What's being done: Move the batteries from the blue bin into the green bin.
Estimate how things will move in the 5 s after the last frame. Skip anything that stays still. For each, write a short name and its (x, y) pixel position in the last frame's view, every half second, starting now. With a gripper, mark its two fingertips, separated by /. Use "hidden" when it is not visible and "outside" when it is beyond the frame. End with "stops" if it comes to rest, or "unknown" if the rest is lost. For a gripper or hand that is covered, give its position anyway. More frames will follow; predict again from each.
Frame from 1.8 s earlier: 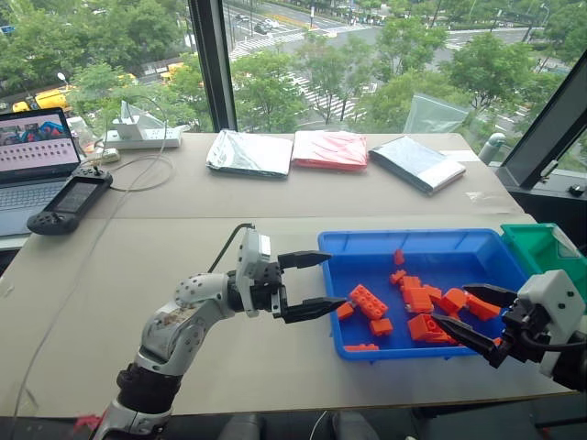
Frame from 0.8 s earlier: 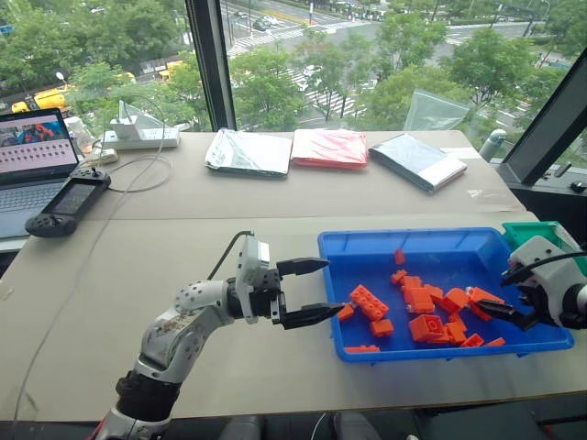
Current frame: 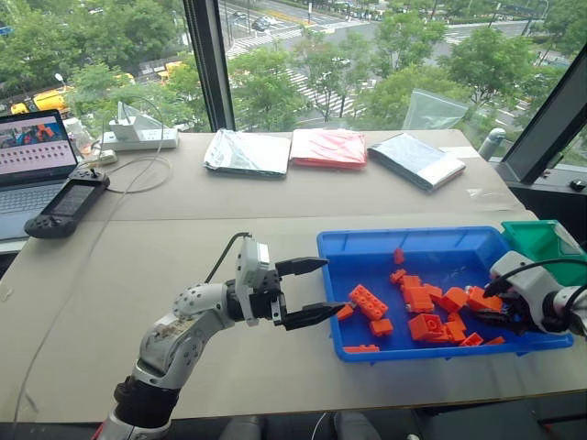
silver battery: (471, 297) (471, 297) (471, 297) (471, 297) (471, 297) (479, 304) (490, 319) (494, 323) (495, 323) (494, 322) (501, 309)
large orange block: (484, 302) (497, 308) (510, 314) (518, 319) (519, 320) (518, 320) (519, 320) (519, 321) (521, 323) stops
rounded orange block: (453, 300) (453, 299) (452, 298) (453, 298) (448, 297) (440, 294) stops
small orange brick: (432, 292) (432, 292) (432, 292) (432, 291) (428, 289) (421, 286) stops
right gripper: (488, 290)/(475, 313) (500, 289)/(484, 314) (511, 289)/(492, 314) (507, 282)/(485, 308) (487, 275)/(461, 297) (472, 284)/(460, 297) (464, 291)/(470, 301) (485, 297)/(473, 308) (487, 304)/(477, 316) (471, 311)/(482, 321) (477, 295)/(488, 307)

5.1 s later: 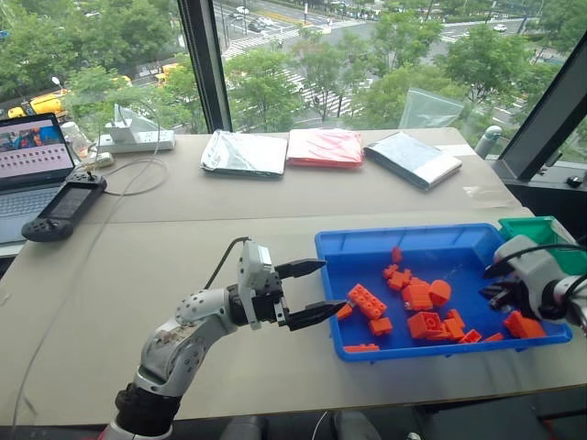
silver battery: (503, 305) (573, 236) (558, 283) (559, 284) (561, 285) (562, 285) (562, 284) (561, 284) hidden hidden hidden
orange rectangular block: (417, 297) (422, 299) (417, 297) (418, 297) (420, 298) (421, 298) (420, 297) (418, 289) (443, 275) (491, 282) (492, 282)
rounded orange block: (439, 292) (444, 294) (439, 292) (440, 293) hidden (443, 294) hidden hidden (451, 296) (453, 296) hidden
square orange block: (425, 324) (429, 327) (425, 324) (426, 325) (427, 326) (429, 327) (431, 327) (432, 324) (431, 324) (431, 324) (437, 326)
right gripper: (479, 291)/(490, 303) (566, 224)/(563, 230) (550, 199)/(532, 203) (435, 279)/(409, 312) (427, 281)/(400, 308) (425, 283)/(399, 308) (423, 283)/(401, 304) (425, 279)/(404, 294) (444, 258)/(418, 271) (464, 237)/(427, 261) (441, 268)/(419, 286)

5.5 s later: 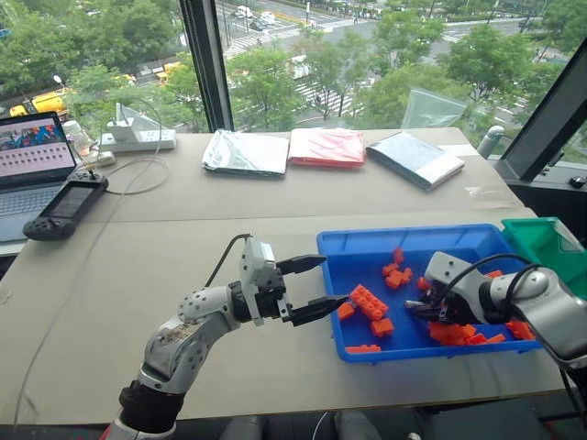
silver battery: (419, 305) (458, 289) (508, 269) (557, 280) (561, 281) (559, 280) (559, 280) hidden hidden hidden (558, 279)
long orange eight-stud brick: (369, 302) (369, 302) (369, 302) (369, 302) (372, 302) (370, 301) (370, 301) (435, 260) (470, 271) hidden hidden
left gripper: (328, 258)/(349, 297) (329, 257)/(351, 297) (330, 256)/(351, 297) (329, 255)/(351, 297) (325, 264)/(342, 308) (324, 267)/(341, 311) (325, 265)/(342, 309) (326, 262)/(343, 306) (327, 261)/(345, 305) (331, 260)/(350, 303) (331, 261)/(350, 303)
right gripper: (418, 298)/(410, 312) (459, 277)/(459, 290) (513, 247)/(519, 266) (561, 225)/(573, 249) (421, 275)/(404, 306) (385, 294)/(366, 321) (381, 293)/(366, 312) (445, 258)/(426, 271) (459, 238)/(427, 259) (371, 270)/(368, 314) (356, 287)/(362, 318)

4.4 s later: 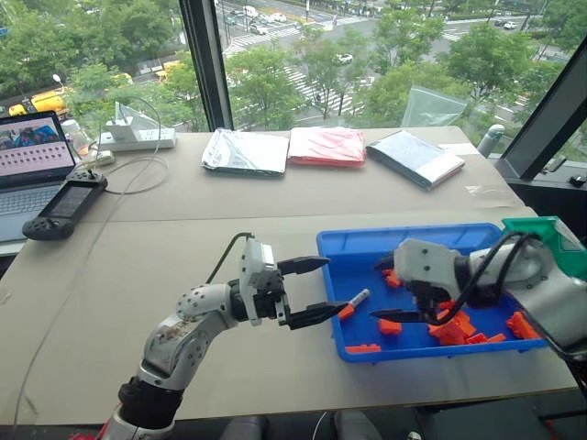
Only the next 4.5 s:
silver battery: (360, 298) (360, 298) (361, 298) (459, 238) (545, 218) (556, 259) hidden hidden hidden hidden
left gripper: (331, 260)/(349, 303) (331, 261)/(350, 303) (331, 261)/(350, 303) (330, 259)/(350, 302) (330, 260)/(350, 302) (329, 262)/(349, 305) (326, 263)/(345, 304) (321, 260)/(342, 299) (302, 232)/(331, 260) (271, 202)/(309, 212)
right gripper: (374, 267)/(369, 313) (359, 284)/(363, 317) (355, 294)/(359, 312) (452, 236)/(451, 244) (539, 214)/(536, 220) (554, 209)/(554, 228) (482, 235)/(471, 259) (435, 267)/(416, 287) (470, 239)/(441, 251) (504, 212)/(466, 217)

